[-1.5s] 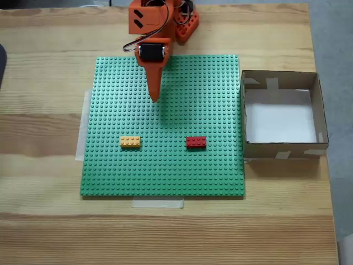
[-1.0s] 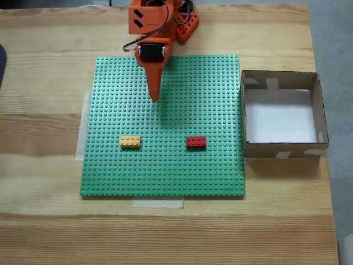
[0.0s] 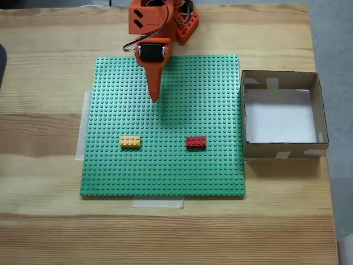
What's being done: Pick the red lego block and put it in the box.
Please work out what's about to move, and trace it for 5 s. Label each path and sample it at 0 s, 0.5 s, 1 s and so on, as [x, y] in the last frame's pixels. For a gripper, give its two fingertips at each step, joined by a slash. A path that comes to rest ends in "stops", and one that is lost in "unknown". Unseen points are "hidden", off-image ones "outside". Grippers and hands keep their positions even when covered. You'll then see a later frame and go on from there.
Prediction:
orange gripper: [154, 102]/[155, 100] [154, 102]/[155, 100] [154, 102]/[155, 100] [154, 102]/[155, 100] [154, 102]/[155, 100] [154, 100]/[154, 98] [156, 94]/[156, 93] [163, 106]/[163, 102] [179, 128]/[177, 118] [184, 139]/[183, 123] [185, 142]/[183, 122]

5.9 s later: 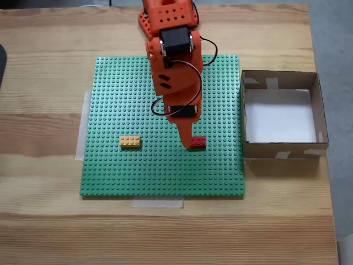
orange gripper: [188, 147]/[185, 125] [186, 148]/[184, 125] [188, 145]/[185, 123] [188, 146]/[185, 123] [186, 148]/[184, 125] [186, 148]/[184, 126] [187, 149]/[184, 127] [187, 150]/[185, 127] [188, 151]/[186, 129] [190, 152]/[187, 130] [195, 152]/[192, 130]

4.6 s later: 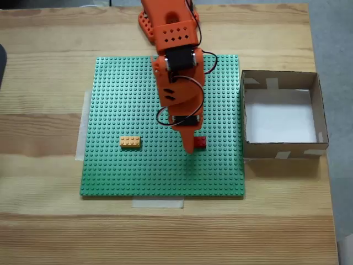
red lego block: [196, 142] [196, 142] [196, 142] [196, 142] [196, 139] [196, 137] [194, 132] [193, 128] [196, 120] [214, 99] [245, 86]
orange gripper: [190, 152]/[187, 130] [197, 152]/[193, 130] [197, 152]/[194, 131] [199, 153]/[195, 133] [198, 148]/[195, 133] [197, 143]/[195, 132] [196, 139]/[194, 128] [195, 135]/[192, 123] [198, 127]/[195, 116] [219, 105]/[214, 95] [251, 91]/[243, 83]

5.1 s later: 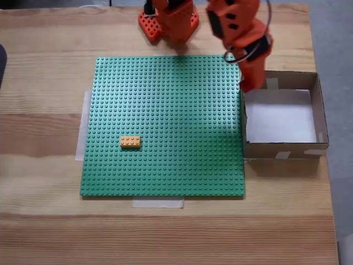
red lego block: [252, 84] [258, 88] [261, 91] [265, 95] [267, 99] [266, 106] [267, 110] [267, 112] [270, 116] [271, 124] [271, 126]
orange gripper: [258, 88]/[250, 81] [264, 93]/[256, 84] [267, 96]/[259, 88] [272, 99]/[264, 91] [274, 104]/[265, 96] [272, 112]/[264, 103] [273, 115]/[264, 107] [273, 117]/[265, 109] [276, 121]/[268, 113] [277, 129]/[262, 111] [247, 122]/[235, 107]

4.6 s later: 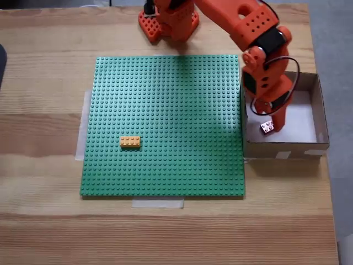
orange gripper: [277, 131]/[261, 111] [239, 120]/[229, 107] [201, 108]/[197, 102] [175, 102]/[175, 100] [168, 102]/[168, 100] [162, 102]/[162, 101] [161, 102]/[161, 101] stops

